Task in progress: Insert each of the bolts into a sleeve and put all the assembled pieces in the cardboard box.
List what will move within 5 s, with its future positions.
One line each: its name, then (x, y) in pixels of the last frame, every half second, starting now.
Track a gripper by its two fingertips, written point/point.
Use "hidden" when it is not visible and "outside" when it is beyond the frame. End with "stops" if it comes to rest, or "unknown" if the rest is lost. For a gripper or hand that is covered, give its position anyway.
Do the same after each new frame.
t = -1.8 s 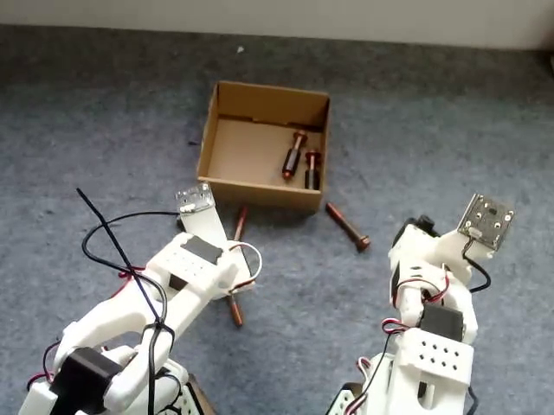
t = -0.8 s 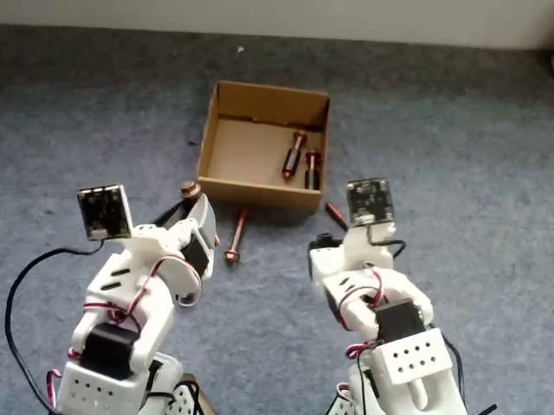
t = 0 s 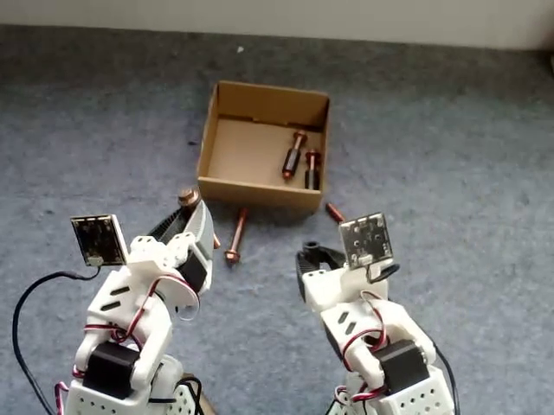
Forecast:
copper bolt: (202, 217) (225, 221) (227, 221) (227, 223) (235, 243) (238, 259) (273, 242) (292, 224) (294, 178) (296, 148) (279, 143)
black sleeve: (312, 252) (280, 248) (252, 261) (245, 261) (242, 262) (239, 263) (273, 245) (292, 227) (294, 180) (296, 149) (277, 144)
left gripper: (185, 206)/(203, 201) (208, 207)/(228, 203) (208, 207)/(229, 203) (210, 207)/(230, 204) (221, 234)/(242, 233) (217, 251)/(259, 260) (178, 260)/(224, 256) (157, 270)/(204, 258) (160, 267)/(205, 255) (161, 261)/(204, 250) (161, 260)/(204, 250)
right gripper: (299, 252)/(319, 246) (270, 252)/(288, 240) (239, 264)/(259, 250) (231, 265)/(249, 245) (232, 267)/(248, 245) (231, 267)/(248, 245) (262, 242)/(283, 229) (279, 221)/(302, 215) (282, 178)/(303, 171) (284, 148)/(305, 143) (287, 139)/(311, 135)

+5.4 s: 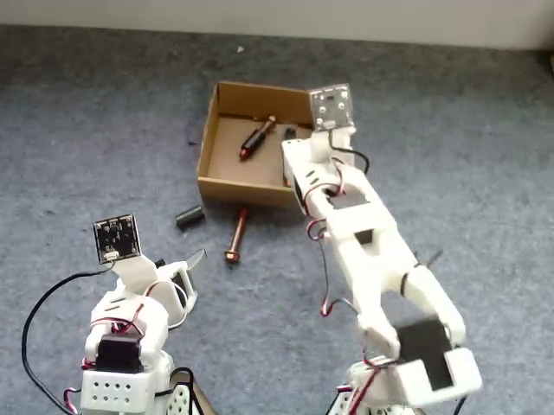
black sleeve: hidden (185, 296) hidden hidden hidden hidden hidden hidden hidden (366, 236) (383, 229)
left gripper: (161, 260)/(204, 250) (148, 256)/(190, 243) (120, 257)/(153, 250) (91, 259)/(115, 256) (86, 259)/(107, 258) (86, 259)/(107, 258) (86, 259)/(107, 258) (86, 259)/(107, 258) (85, 254)/(111, 256) (125, 225)/(159, 239) (169, 224)/(198, 240)
right gripper: (289, 129)/(319, 127) (313, 185)/(345, 183) (251, 230)/(282, 228) (189, 275)/(219, 272) (175, 288)/(203, 285) (174, 294)/(199, 290) (188, 289)/(207, 285) (208, 280)/(227, 275) (302, 241)/(322, 240) (355, 233)/(372, 240) (373, 224)/(389, 234)

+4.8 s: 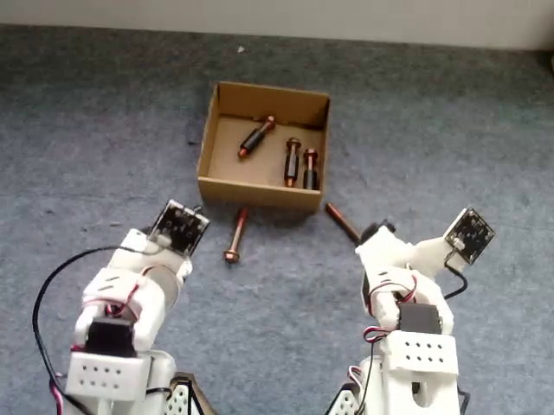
copper bolt: (237, 235) (237, 235) (248, 235) (276, 232) (283, 232) (283, 232) hidden hidden hidden hidden hidden
black sleeve: (383, 229) (383, 228) (398, 231) (429, 240) (438, 237) (443, 231) (445, 228) (445, 228) (445, 228) (444, 228) (435, 225)
left gripper: (154, 227)/(185, 243) (190, 221)/(218, 235) (239, 227)/(265, 239) (272, 221)/(297, 239) (278, 219)/(295, 242) (277, 218)/(285, 246) (280, 222)/(284, 247) (287, 229)/(290, 246) (287, 230)/(291, 242) (278, 221)/(284, 233) (265, 207)/(274, 219)
right gripper: (373, 224)/(389, 234) (374, 223)/(390, 233) (390, 223)/(403, 237) (422, 231)/(432, 246) (432, 228)/(440, 244) (437, 222)/(444, 238) (439, 220)/(446, 236) (439, 220)/(446, 236) (438, 219)/(446, 236) (437, 219)/(446, 235) (427, 217)/(438, 232)

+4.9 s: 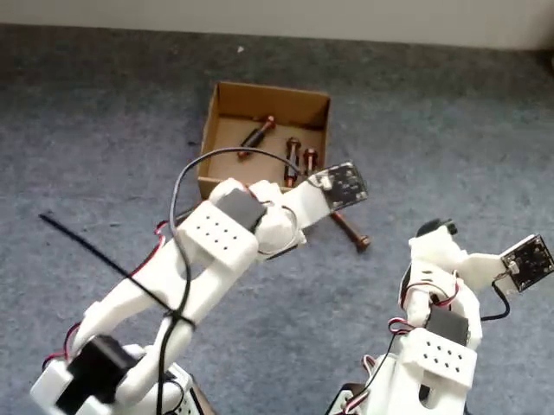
copper bolt: hidden hidden hidden (219, 190) (230, 202) (242, 213) (249, 220) (251, 222) (259, 229) (316, 217) (323, 223)
black sleeve: (444, 227) (396, 222) (337, 228) (278, 233) (270, 242) (262, 251) (255, 251) (251, 238) (257, 235) (315, 219) (323, 224)
left gripper: (271, 214)/(278, 227) (246, 190)/(260, 199) (227, 183)/(245, 190) (209, 176)/(229, 181) (221, 187)/(242, 193) (233, 198)/(254, 205) (240, 204)/(262, 213) (241, 206)/(263, 214) (240, 213)/(276, 231) (207, 199)/(247, 212) (150, 228)/(186, 232)
right gripper: (436, 219)/(446, 235) (387, 216)/(402, 226) (327, 226)/(344, 226) (267, 235)/(287, 227) (259, 246)/(278, 233) (252, 256)/(269, 239) (247, 258)/(264, 238) (245, 246)/(262, 226) (252, 237)/(272, 216) (297, 214)/(324, 211) (308, 222)/(333, 216)

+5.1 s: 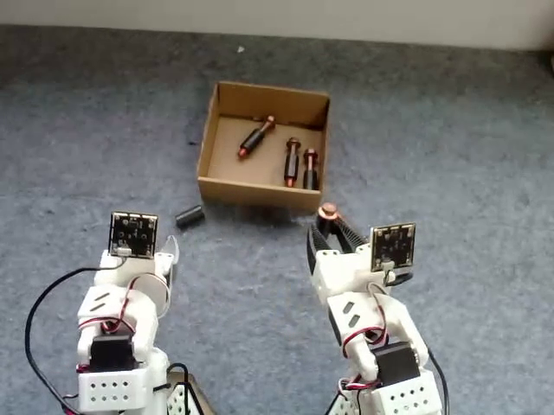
copper bolt: (325, 224) (325, 195) (303, 131) (294, 145) (285, 160) (281, 165) stops
black sleeve: (325, 226) (325, 197) (303, 133) (294, 146) (285, 159) (281, 164) stops
black sleeve: (190, 217) (190, 217) (190, 217) (190, 217) (190, 217) (190, 217) hidden hidden (225, 258) (234, 266) (240, 272)
copper bolt in black sleeve: (292, 162) (292, 162) (292, 162) (281, 162) (270, 162) stops
left gripper: (138, 233)/(174, 236) (140, 239)/(176, 242) (139, 239)/(175, 241) (128, 239)/(164, 242) (117, 240)/(153, 242) (113, 240)/(149, 242) stops
right gripper: (311, 223)/(335, 217) (312, 195)/(336, 190) (290, 132)/(313, 130) (251, 163)/(277, 162) (211, 194)/(240, 194) (181, 210)/(210, 213) (177, 217)/(204, 220) (188, 228)/(212, 230) (208, 252)/(229, 247) (225, 270)/(245, 263) (231, 277)/(250, 269)

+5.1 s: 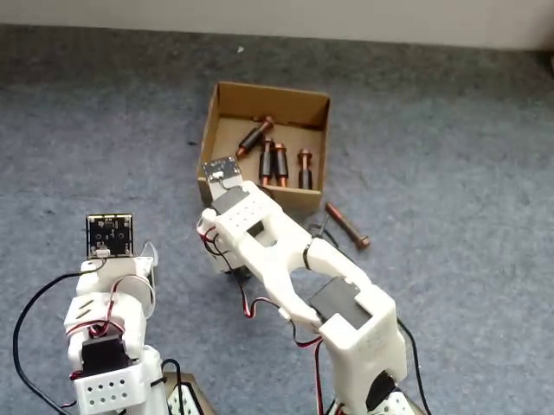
black sleeve: (240, 272) (272, 246) hidden hidden (418, 280) (426, 288) (431, 281) stops
left gripper: (113, 240)/(149, 242) (113, 240)/(149, 242) (113, 240)/(149, 242) (121, 231)/(158, 235) (168, 217)/(200, 233) (242, 210)/(260, 241) (301, 192)/(305, 228) (330, 192)/(330, 224) (345, 212)/(343, 241) (357, 225)/(350, 246) (354, 233)/(350, 247)
right gripper: (231, 277)/(250, 269) (263, 249)/(282, 244) (342, 259)/(361, 262) (386, 259)/(403, 269) (408, 271)/(423, 284) (416, 278)/(430, 292) (421, 271)/(435, 286) stops

